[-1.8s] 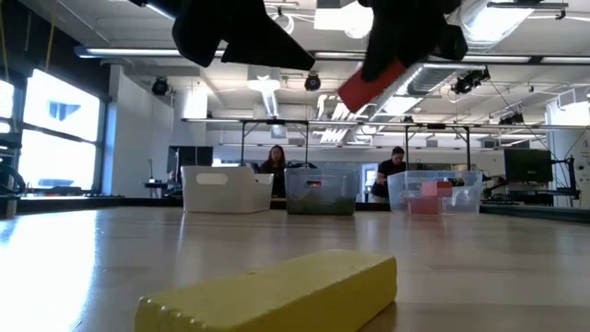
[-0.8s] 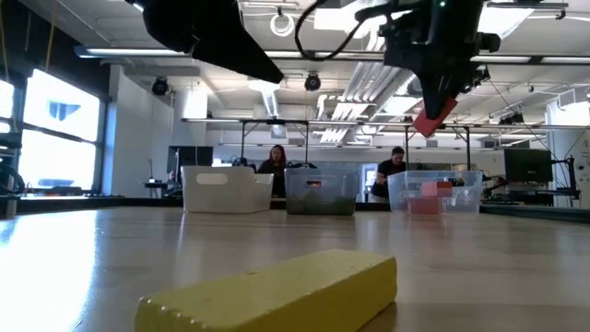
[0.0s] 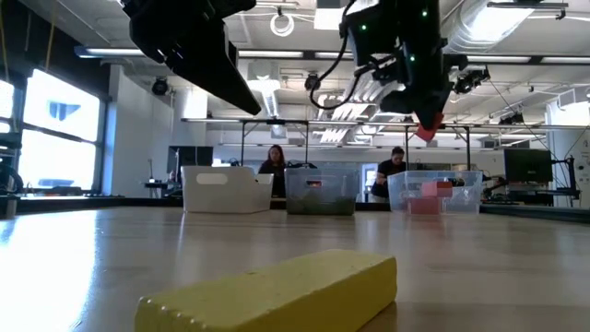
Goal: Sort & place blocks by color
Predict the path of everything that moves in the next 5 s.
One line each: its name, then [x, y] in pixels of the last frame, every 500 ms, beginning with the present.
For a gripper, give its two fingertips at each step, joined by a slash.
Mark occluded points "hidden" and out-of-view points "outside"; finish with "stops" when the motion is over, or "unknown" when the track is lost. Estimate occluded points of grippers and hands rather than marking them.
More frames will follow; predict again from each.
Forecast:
red block: [431, 126] [424, 140] [416, 152] [415, 163] [413, 177] [415, 186] [419, 196] [421, 205] stops
red block: [437, 189] [437, 189] [437, 189] [437, 189] [437, 189] [438, 189] [444, 195] [454, 206] stops
robot's left gripper: [260, 113]/[258, 113] [260, 113]/[258, 113] [260, 113]/[258, 113] [261, 112]/[257, 114] [259, 114]/[255, 116] [256, 117]/[252, 119] [231, 116]/[228, 118] [199, 97]/[194, 94] [179, 102]/[173, 99] [175, 104]/[172, 98] [171, 106]/[170, 98]
robot's right gripper: [431, 127]/[432, 126] [426, 143]/[427, 142] [415, 152]/[417, 151] [412, 160]/[414, 160] [411, 179]/[413, 178] [410, 182]/[418, 179] [404, 151]/[412, 148] [385, 119]/[393, 119] [374, 87]/[381, 92] [363, 4]/[364, 24] outside

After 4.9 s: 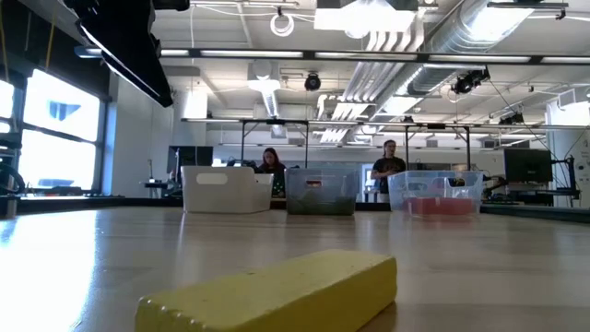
yellow block: [273, 298] [273, 298] [273, 298] [273, 298] [273, 298] [273, 298] [261, 297] [246, 270] [282, 210] [277, 164] [249, 100]
robot's left gripper: [172, 106]/[169, 98] [173, 105]/[172, 96] [169, 105]/[169, 94] [167, 106]/[167, 93] [166, 106]/[167, 93] [167, 106]/[167, 93] [166, 106]/[167, 93] [162, 107]/[164, 92] [185, 105]/[195, 85] [207, 91]/[218, 65] [210, 88]/[221, 61]
robot's right gripper: outside outside outside outside/[310, 35] [429, 212]/[306, 199] [365, 227]/[275, 213] [379, 325]/[300, 296] [374, 305]/[349, 297] [343, 210]/[332, 204] [304, 171]/[300, 165] [271, 109]/[272, 105]

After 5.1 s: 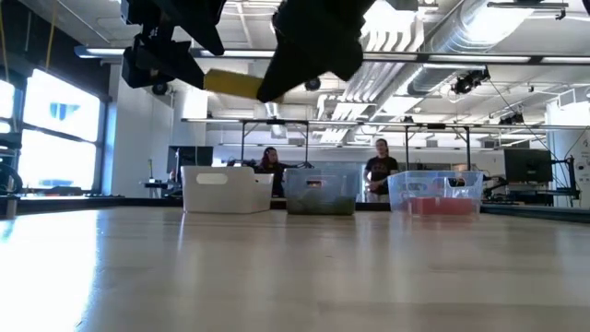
yellow block: [243, 86] [233, 63] [234, 58] [232, 54] [231, 65] [230, 80] [230, 114] [224, 135] [224, 154] hidden hidden
robot's left gripper: [210, 88]/[221, 61] [211, 87]/[221, 61] [219, 75]/[221, 71] [234, 67]/[237, 58] [243, 58]/[244, 55] [236, 88]/[238, 86] [233, 119]/[235, 119] [226, 137]/[228, 137] [220, 164]/[223, 164] [226, 158]/[236, 154] [231, 84]/[237, 75]
robot's right gripper: [266, 98]/[268, 94] [252, 69]/[255, 66] [253, 73]/[255, 69] [250, 70]/[253, 66] [254, 67]/[257, 63] [255, 71]/[262, 59] [260, 69]/[268, 57] [260, 69]/[268, 57] [260, 70]/[268, 58] [269, 81]/[277, 70] [324, 88]/[330, 78]

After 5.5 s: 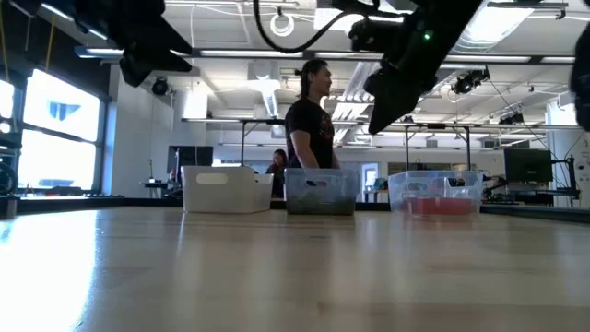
robot's left gripper: [193, 67]/[194, 54] [171, 83]/[167, 69] [158, 83]/[149, 68] [149, 50]/[137, 35] [137, 22]/[124, 7] [134, 54]/[118, 42] [134, 60]/[118, 50] stops
robot's right gripper: [372, 132]/[378, 124] [381, 111]/[386, 112] [420, 113]/[423, 117] [444, 129]/[447, 135] [457, 111]/[455, 119] [476, 109]/[471, 117] stops

